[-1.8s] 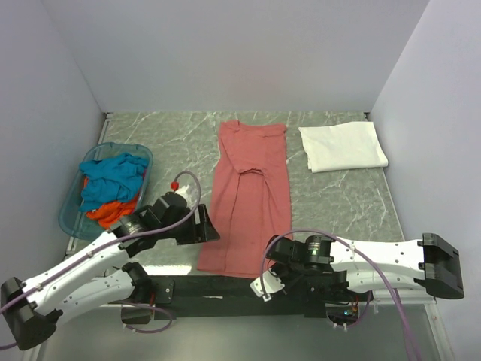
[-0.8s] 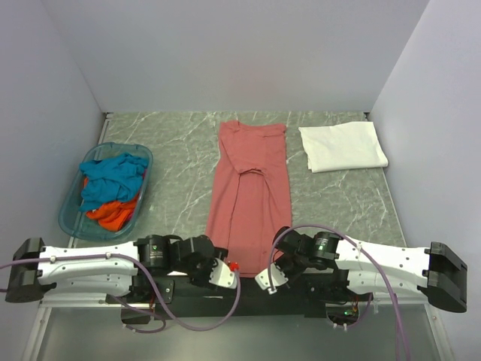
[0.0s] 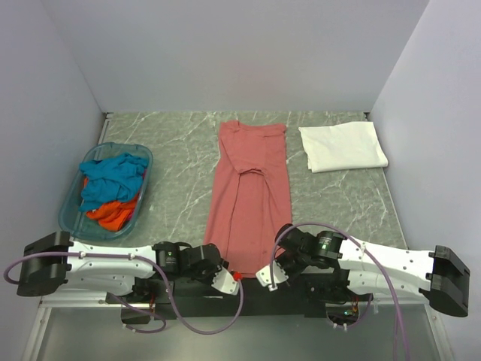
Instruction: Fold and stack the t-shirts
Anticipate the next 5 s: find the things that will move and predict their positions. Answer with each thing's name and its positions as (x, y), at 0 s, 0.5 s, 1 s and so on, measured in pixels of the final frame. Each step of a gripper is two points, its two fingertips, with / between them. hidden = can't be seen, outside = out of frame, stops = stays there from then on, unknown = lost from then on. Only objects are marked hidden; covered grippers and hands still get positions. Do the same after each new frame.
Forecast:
salmon-red t-shirt: (250, 200) (250, 200) (250, 193) (250, 184) (251, 176) (251, 172) (251, 168) stops
robot's left gripper: (217, 264)/(215, 272) (218, 267)/(217, 269) (217, 264)/(217, 264) (218, 228)/(218, 228) (225, 181)/(225, 181) (227, 168)/(227, 168) (229, 156)/(229, 156) (229, 152)/(229, 152) (229, 152)/(229, 153) (211, 127)/(225, 148) (215, 183)/(217, 202)
robot's right gripper: (279, 269)/(279, 269) (280, 268)/(280, 268) (279, 261)/(279, 261) (280, 236)/(280, 236) (276, 194)/(276, 194) (277, 175)/(277, 175) (278, 162)/(278, 162) (277, 158)/(277, 158) (278, 158)/(278, 158) (283, 155)/(288, 145) (275, 220)/(273, 206)

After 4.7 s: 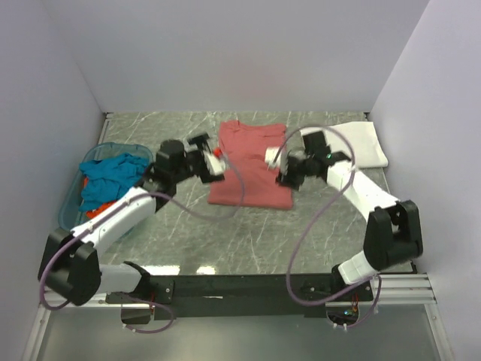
robot's left gripper: (212, 139)/(222, 165) (217, 182)/(219, 201) (195, 154)/(211, 168) (202, 182)/(216, 182) (203, 192)/(215, 191) (208, 194)/(217, 193) (214, 193)/(215, 193) (214, 195)/(214, 195) (214, 200)/(214, 200) (202, 201)/(214, 201) (203, 168)/(218, 187)
robot's right gripper: (279, 186)/(280, 172) (274, 215)/(273, 201) (287, 182)/(294, 172) (290, 191)/(299, 193) (285, 197)/(292, 201) (284, 198)/(290, 202) (286, 200)/(286, 200) (287, 198)/(287, 198) (289, 204)/(289, 204) (291, 210)/(295, 210) (293, 202)/(297, 181)

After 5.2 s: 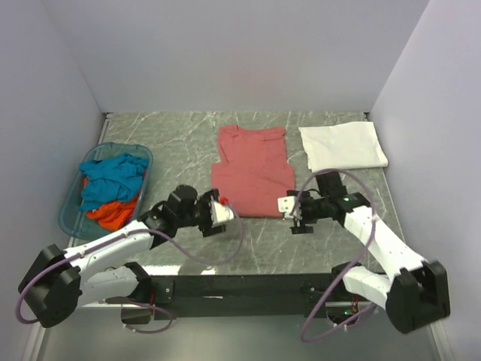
salmon-red t-shirt: (253, 173) (253, 173) (253, 173) (253, 175) (253, 191) (253, 192) (252, 187) (252, 183) (252, 180) stops
robot's left gripper: (221, 201)/(225, 223) (222, 206)/(222, 222) (218, 203)/(219, 215) (218, 206)/(218, 207) (226, 225)/(226, 225) (226, 247)/(226, 247) (219, 189)/(219, 189) (215, 169)/(215, 169) (218, 158)/(218, 158) (204, 134)/(219, 151) (163, 138)/(186, 136)
robot's right gripper: (289, 227)/(287, 204) (286, 217)/(284, 197) (287, 220)/(285, 201) (285, 210)/(285, 208) (288, 222)/(288, 222) (297, 239)/(297, 239) (286, 189)/(286, 189) (280, 163)/(280, 163) (283, 158)/(283, 158) (281, 154)/(294, 140) (283, 169)/(299, 167)

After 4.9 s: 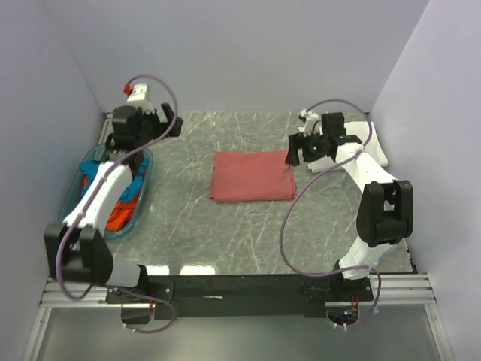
salmon-red t-shirt: (253, 176) (253, 176) (253, 176) (246, 177) (267, 165) (288, 158) (299, 151) (304, 146) (308, 142) (311, 137) (312, 135)
robot's left gripper: (160, 121)/(183, 121) (162, 175)/(184, 175) stops
robot's right gripper: (285, 161)/(301, 156) (281, 175)/(297, 179) (273, 173)/(286, 178) (272, 182)/(272, 182) (290, 156)/(290, 156) (310, 146)/(310, 146) (321, 133)/(321, 133) (325, 124)/(325, 124) (327, 122)/(327, 122) (330, 117)/(330, 117) (331, 114)/(331, 114)

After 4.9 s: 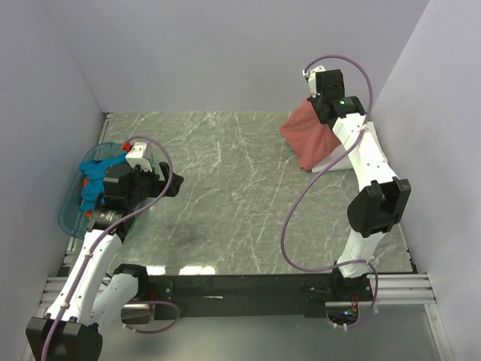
salmon-red t-shirt: (312, 135) (314, 134) (319, 134) (323, 136) (328, 138) (334, 140) (336, 141) (337, 142) stops
robot's right gripper: (331, 114)/(331, 114) (333, 113)/(333, 113) (340, 112)/(340, 112) (345, 114)/(345, 114) (352, 119)/(352, 119) (360, 123)/(360, 123) (360, 127)/(360, 127) (360, 128)/(360, 128) (357, 136)/(371, 130) (333, 129)/(345, 124) (313, 132)/(313, 132)

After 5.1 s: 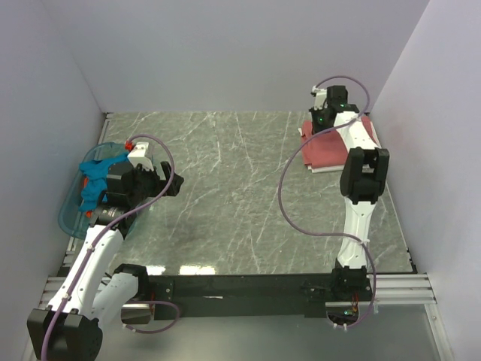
robot's right gripper: (312, 133)/(312, 133) (299, 131)/(299, 131) (300, 131)/(304, 130) (302, 115)/(311, 112) (302, 124)/(308, 122) (307, 123)/(307, 123) (317, 120)/(317, 120) (311, 117)/(311, 117) (297, 125)/(301, 123) (284, 125)/(290, 123) (306, 118)/(306, 118)

